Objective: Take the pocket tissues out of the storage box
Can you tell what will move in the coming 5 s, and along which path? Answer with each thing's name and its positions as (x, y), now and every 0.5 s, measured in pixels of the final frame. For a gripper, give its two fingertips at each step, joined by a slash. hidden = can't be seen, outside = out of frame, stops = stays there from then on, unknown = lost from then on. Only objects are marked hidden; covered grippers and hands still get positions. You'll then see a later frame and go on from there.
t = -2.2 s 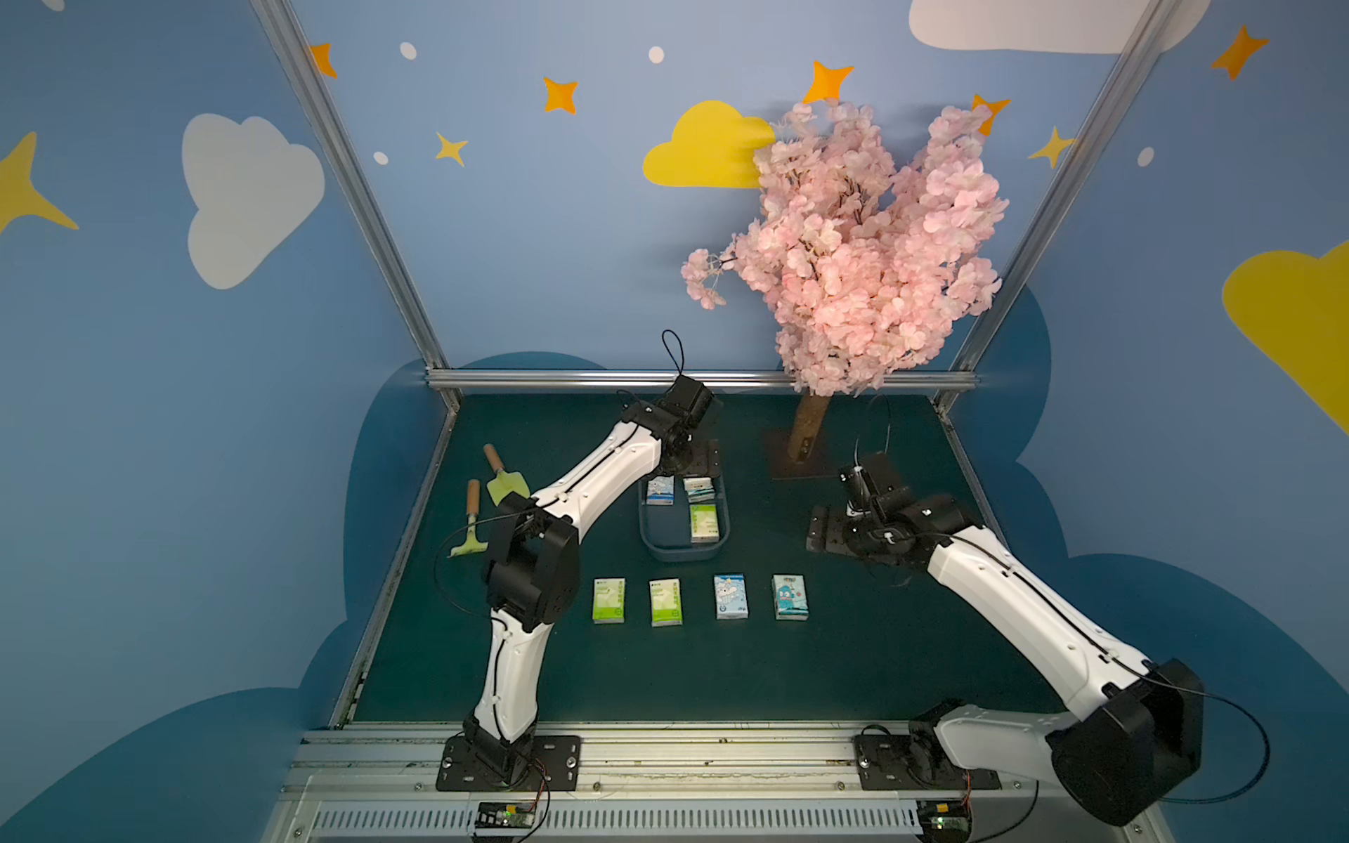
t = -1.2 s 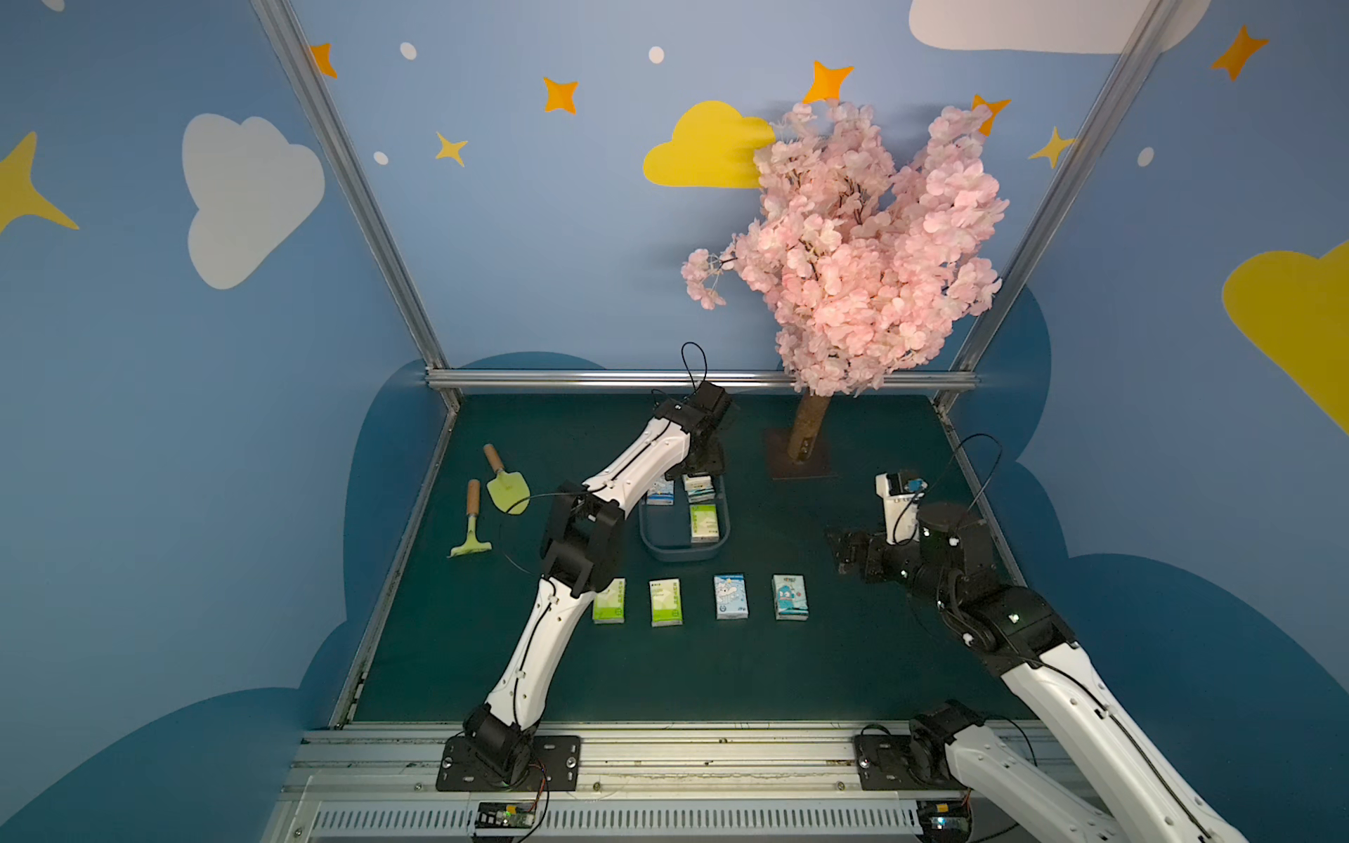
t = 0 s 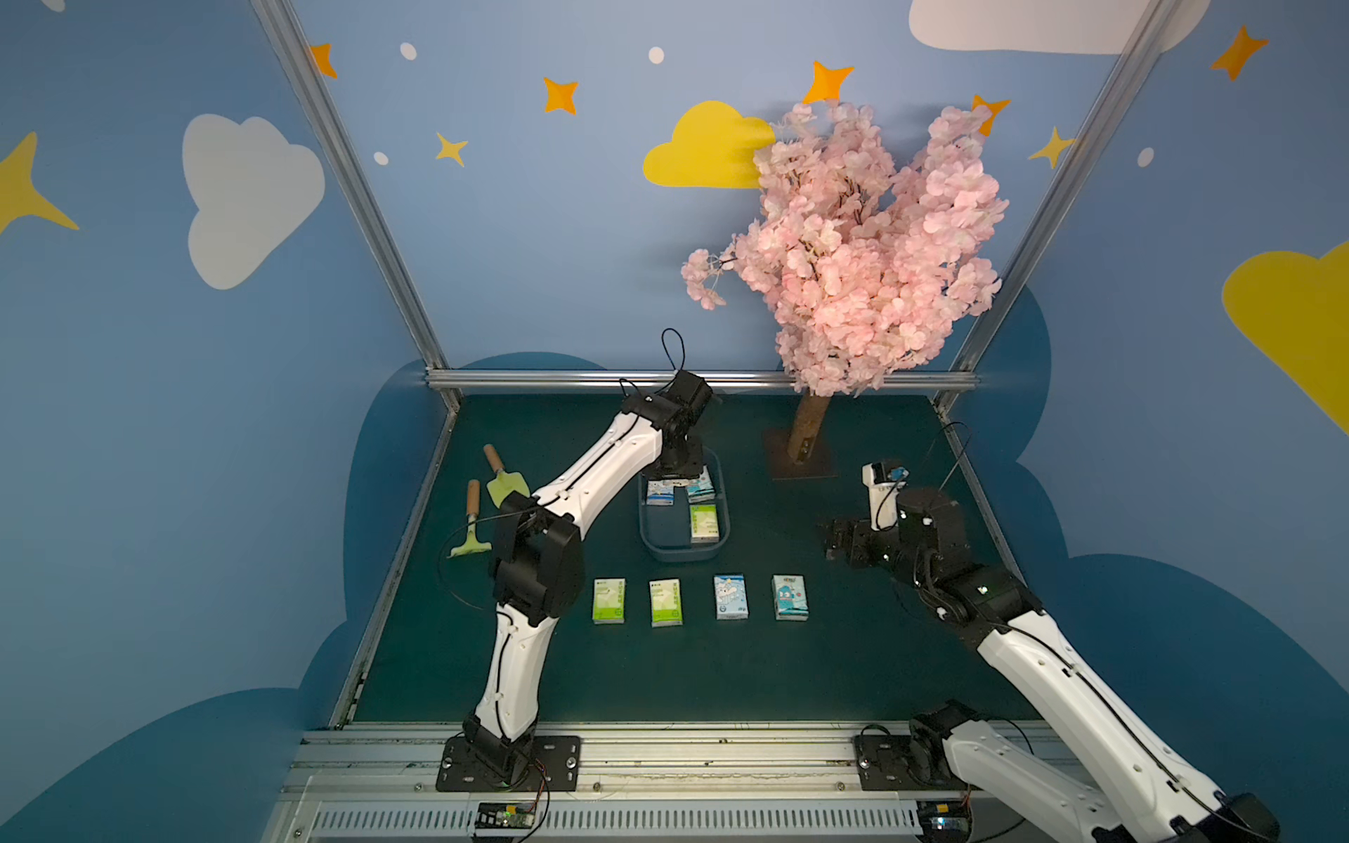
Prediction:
left gripper: (666, 472)/(700, 472) (623, 531)/(658, 531) (585, 589)/(621, 589) (575, 643)/(615, 643) (581, 663)/(621, 663) (581, 666)/(625, 666) (578, 650)/(631, 650) (584, 601)/(639, 601) (614, 515)/(661, 513) (654, 495)/(699, 494) (676, 505)/(720, 505)
right gripper: (826, 544)/(849, 552) (816, 537)/(840, 544) (806, 530)/(832, 536) (799, 521)/(826, 527) (800, 521)/(827, 527) (802, 521)/(829, 527) (804, 521)/(831, 527) (805, 521)/(833, 527) (817, 520)/(841, 529) (831, 529)/(854, 537) (841, 536)/(864, 545)

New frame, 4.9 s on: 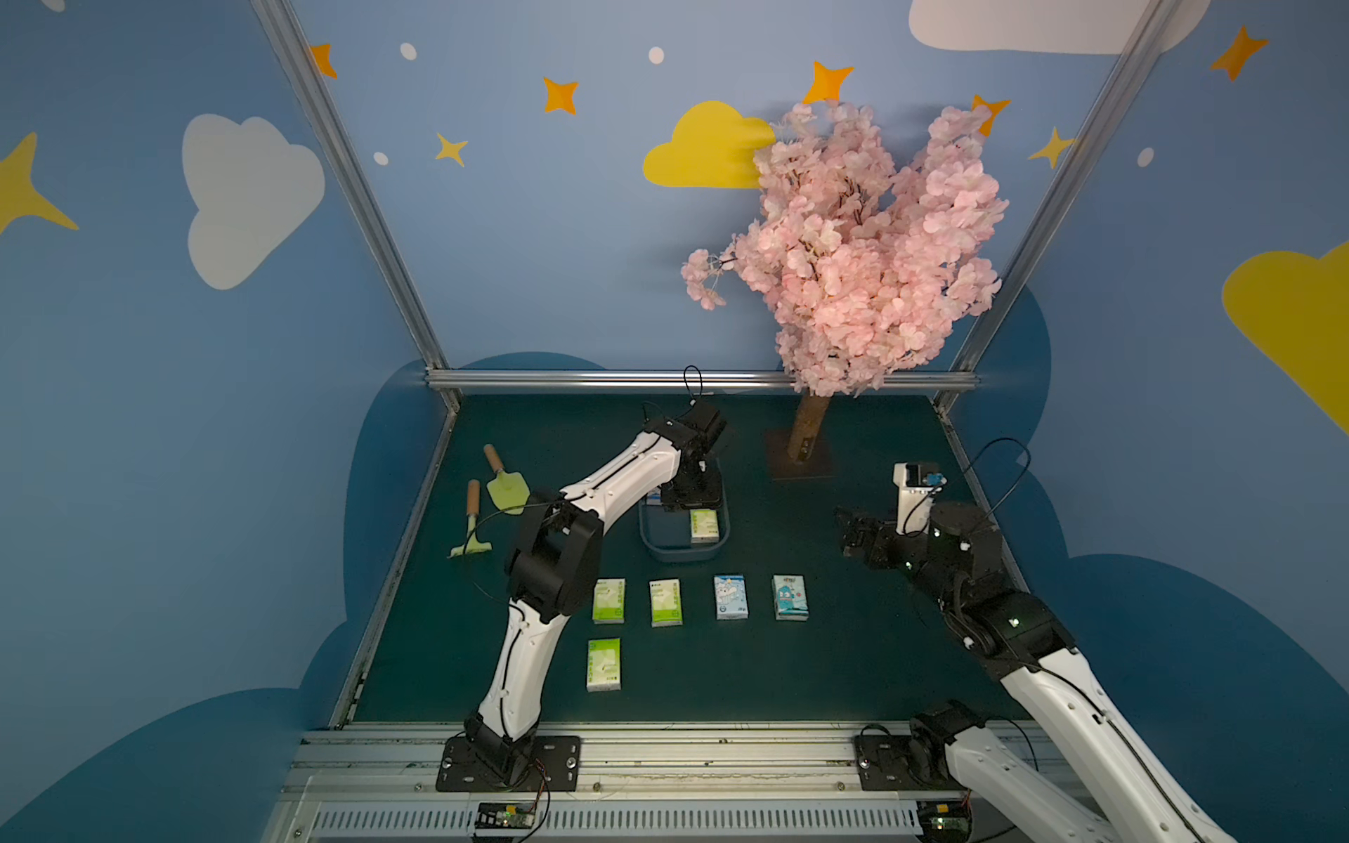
green tissue pack: (704, 521) (706, 523) (704, 523) (694, 525) (692, 523) (689, 516) (672, 567) (653, 638) (664, 654) stops
left gripper: (674, 504)/(719, 504) (682, 510)/(727, 510) (683, 514)/(723, 514) (679, 516)/(713, 518) (675, 515)/(711, 517) (672, 508)/(708, 510) (656, 560)/(691, 563) (634, 634)/(675, 634) (643, 647)/(685, 647) (645, 654)/(692, 654) (641, 651)/(697, 651)

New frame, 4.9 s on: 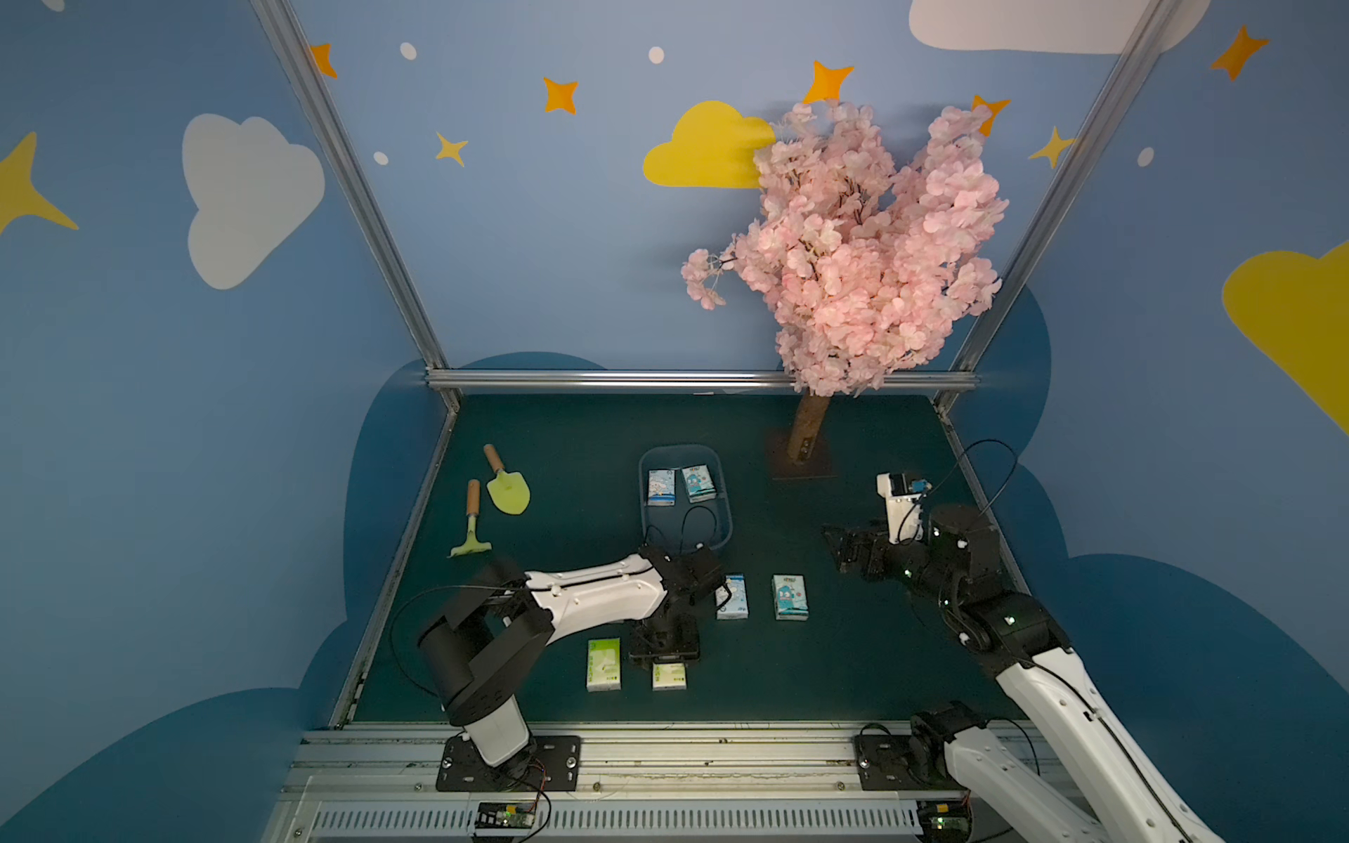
left gripper: (641, 658)/(698, 658) (641, 633)/(696, 633) (621, 604)/(672, 603) (598, 583)/(642, 579) (586, 565)/(622, 558) (582, 565)/(615, 557) (582, 568)/(614, 559) (586, 564)/(617, 556) (590, 557)/(621, 549) stops
right gripper: (828, 550)/(854, 558) (828, 545)/(854, 554) (819, 522)/(844, 529) (766, 507)/(798, 508) (705, 487)/(742, 487) (685, 481)/(723, 478) stops

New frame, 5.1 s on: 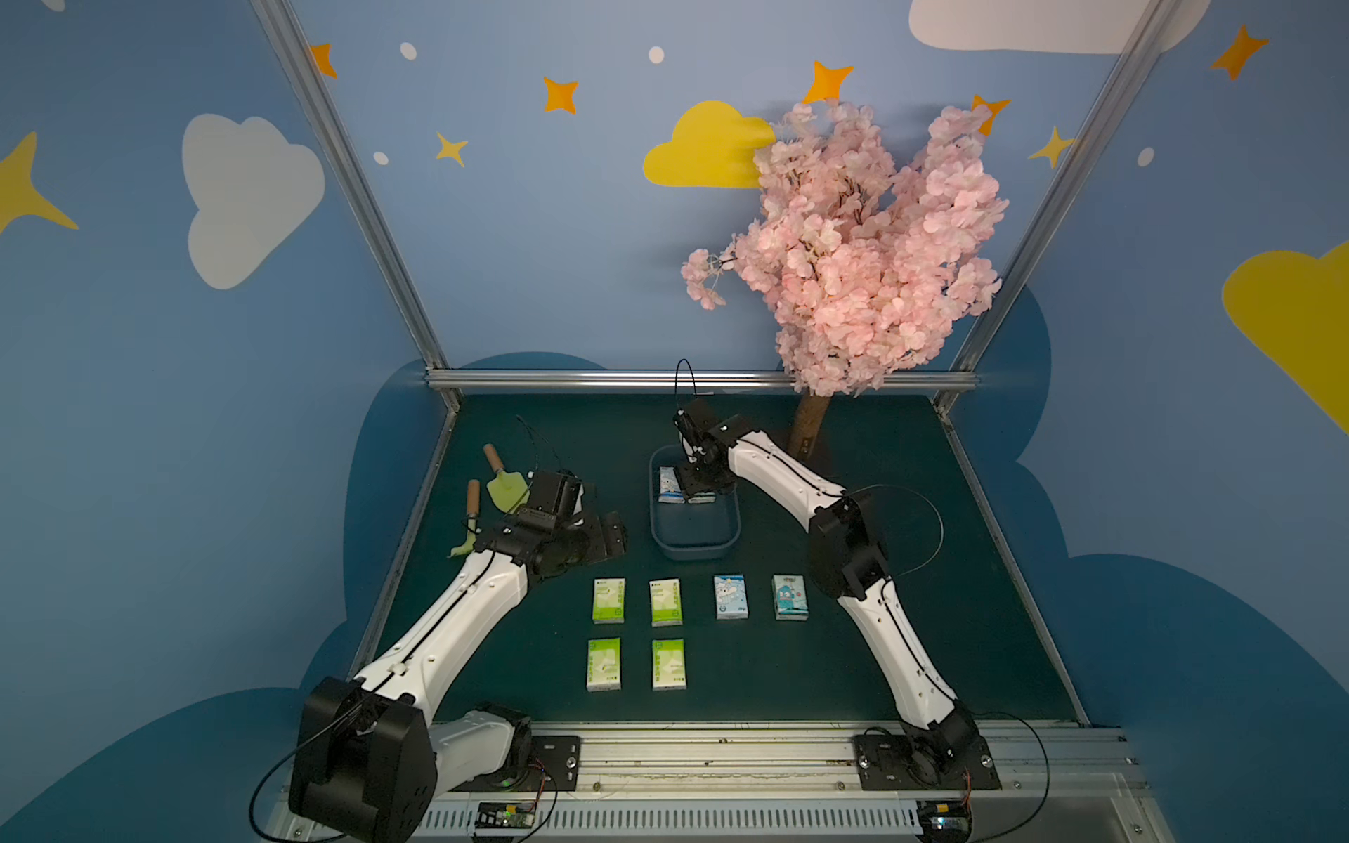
teal tissue pack: (700, 487) (708, 489) (708, 487) (712, 479) (719, 507) (736, 582) (731, 637) (736, 667) stops
right gripper: (683, 487)/(717, 483) (691, 491)/(725, 485) (691, 491)/(725, 485) (695, 483)/(728, 476) (701, 513)/(736, 506) (717, 588)/(755, 580) (712, 642)/(750, 634) (716, 668)/(756, 661) (714, 659)/(759, 651) (712, 619)/(759, 611) (709, 579)/(759, 571)

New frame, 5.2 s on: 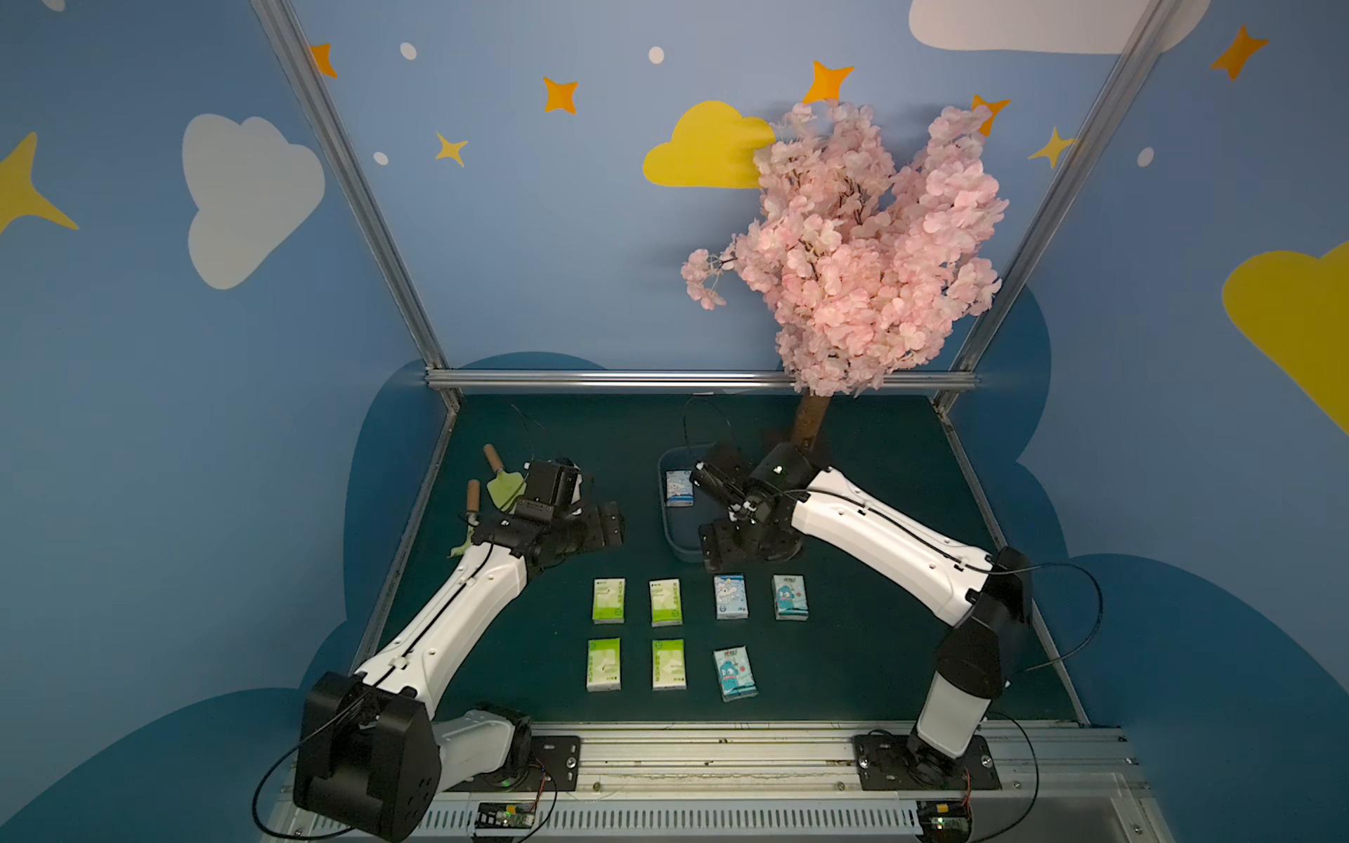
light blue tissue pack: (679, 487) (679, 487) (679, 487) (679, 487) (680, 487) (683, 486) (689, 485) (697, 485) (720, 498) (767, 553) (806, 610)
right gripper: (708, 561)/(759, 552) (695, 526)/(741, 519) (681, 492)/(722, 485) (670, 485)/(710, 478) (666, 487)/(704, 479) (669, 489)/(703, 481) (676, 489)/(705, 481) (685, 490)/(715, 482) (709, 504)/(741, 495) (754, 558)/(790, 550) (790, 613)/(828, 605)

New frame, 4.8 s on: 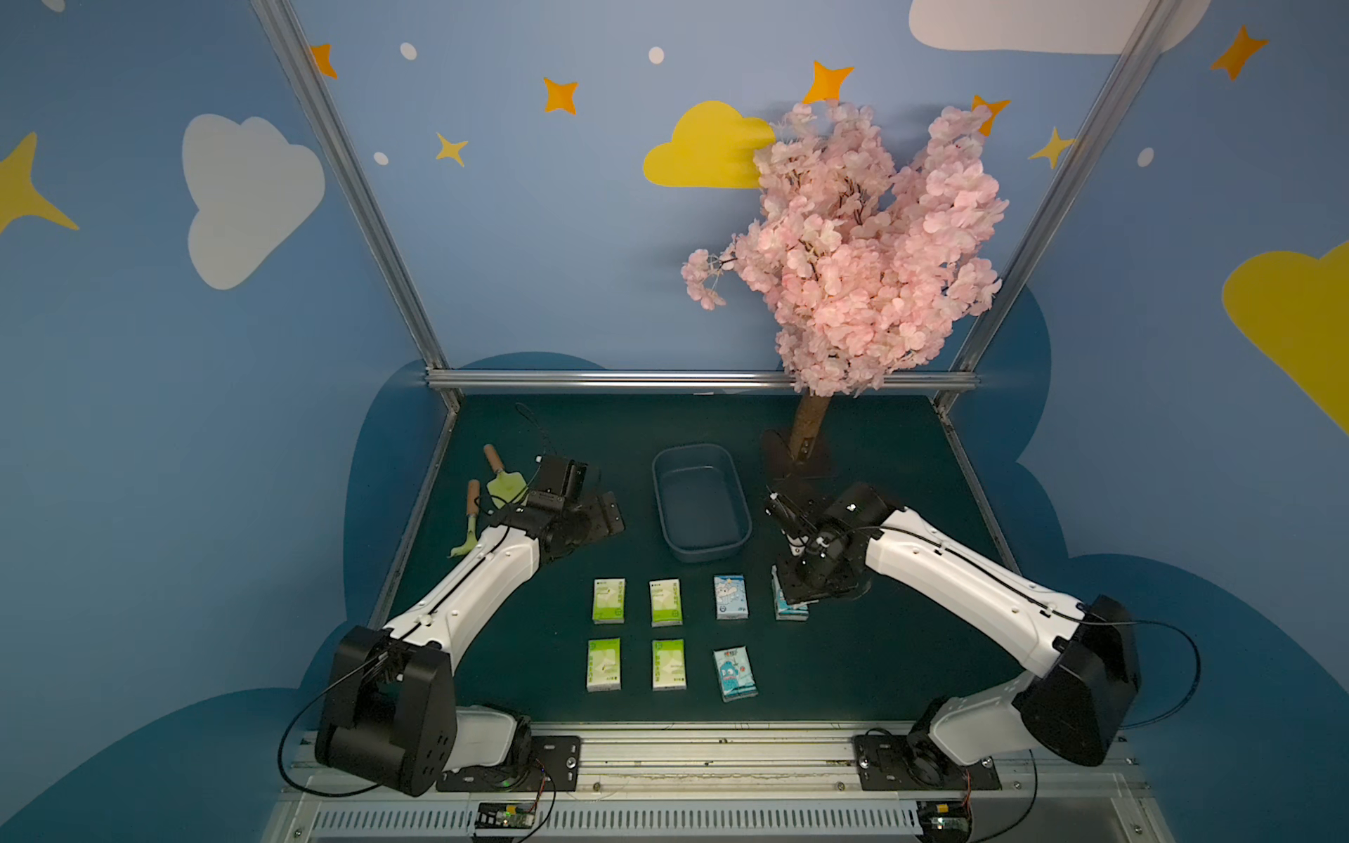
light blue tissue pack: (799, 590) (820, 649) (805, 658) stops
left gripper: (588, 533)/(620, 523) (592, 529)/(626, 518) (594, 529)/(626, 521) (594, 528)/(626, 520) (591, 519)/(621, 510) (580, 503)/(607, 493) (549, 531)/(572, 518) (533, 552)/(556, 542) (521, 554)/(544, 544) (513, 554)/(537, 546) (523, 552)/(548, 546)
right gripper: (784, 594)/(822, 586) (801, 651)/(841, 645) (786, 662)/(826, 655) (780, 665)/(826, 659) (785, 629)/(837, 627) (809, 561)/(853, 564) (840, 539)/(871, 548) (856, 537)/(881, 544) stops

